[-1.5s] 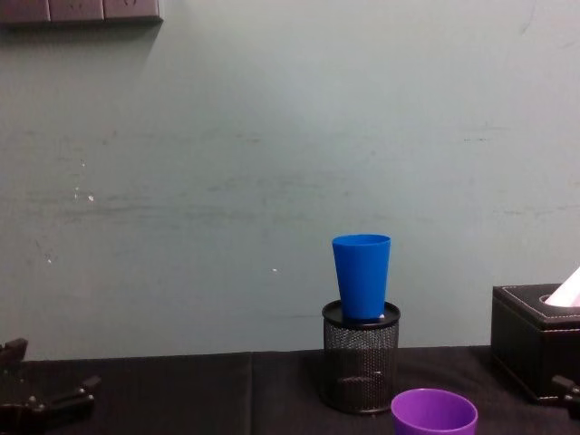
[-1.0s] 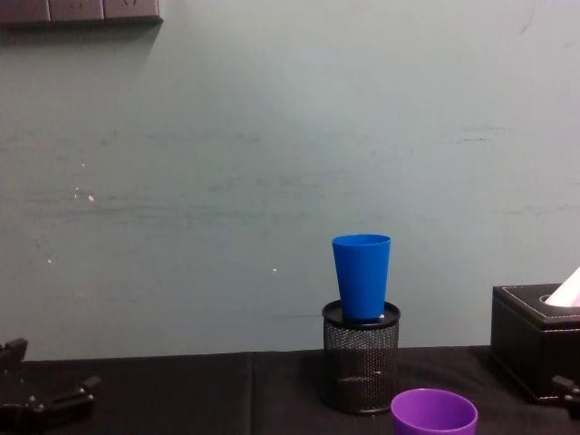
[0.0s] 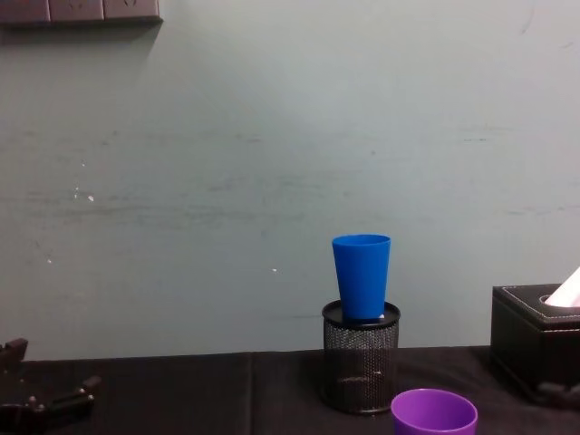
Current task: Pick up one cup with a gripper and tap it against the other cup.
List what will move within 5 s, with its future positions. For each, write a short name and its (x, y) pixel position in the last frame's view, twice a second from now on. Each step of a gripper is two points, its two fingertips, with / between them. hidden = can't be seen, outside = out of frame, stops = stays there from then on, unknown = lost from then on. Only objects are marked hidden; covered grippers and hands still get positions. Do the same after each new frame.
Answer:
purple plastic cup: (433, 428) (433, 425) (432, 423) (428, 400) (420, 348) stops
right gripper: (521, 433)/(542, 390) (471, 430)/(505, 393) (421, 426)/(468, 396) (387, 392)/(442, 368) (378, 328)/(433, 306) stops

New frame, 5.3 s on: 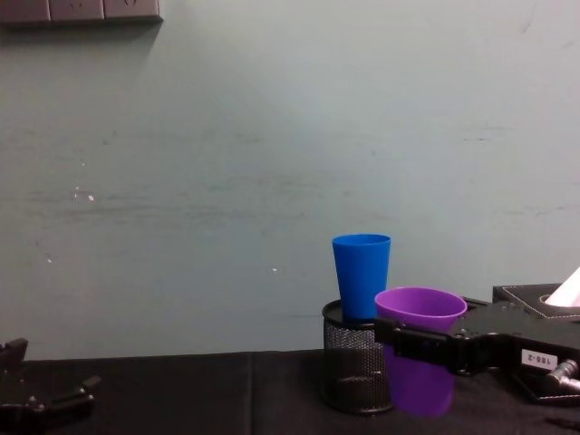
purple plastic cup: (420, 352) (420, 352) (420, 352) (420, 352) (420, 352) (420, 352) (420, 352) (420, 352) (420, 352) (407, 333) (392, 314)
right gripper: (378, 331)/(434, 309) (378, 331)/(434, 309) (378, 331)/(434, 309) (378, 331)/(434, 309) (378, 331)/(434, 309) (378, 331)/(434, 309) (378, 331)/(434, 309) (378, 331)/(434, 309) (378, 331)/(434, 309) (366, 312)/(420, 294) (354, 295)/(405, 280)

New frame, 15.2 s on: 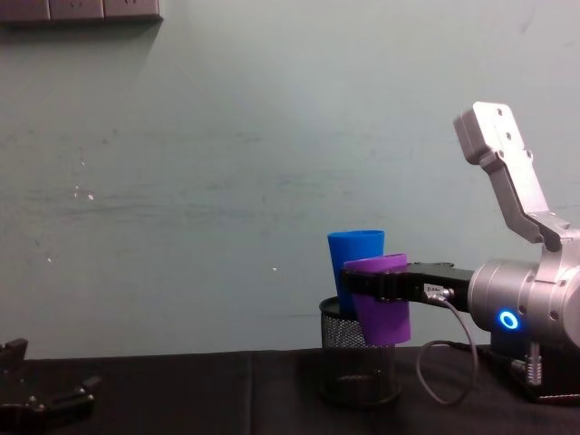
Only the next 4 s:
purple plastic cup: (381, 299) (381, 299) (381, 299) (381, 303) (402, 363) (418, 410) (425, 424) stops
right gripper: (342, 280)/(387, 271) (342, 280)/(387, 271) (342, 280)/(387, 271) (341, 283)/(388, 273) (360, 344)/(420, 327) (370, 400)/(444, 378) (370, 400)/(452, 377) (423, 346)/(501, 326) (497, 323)/(571, 306)

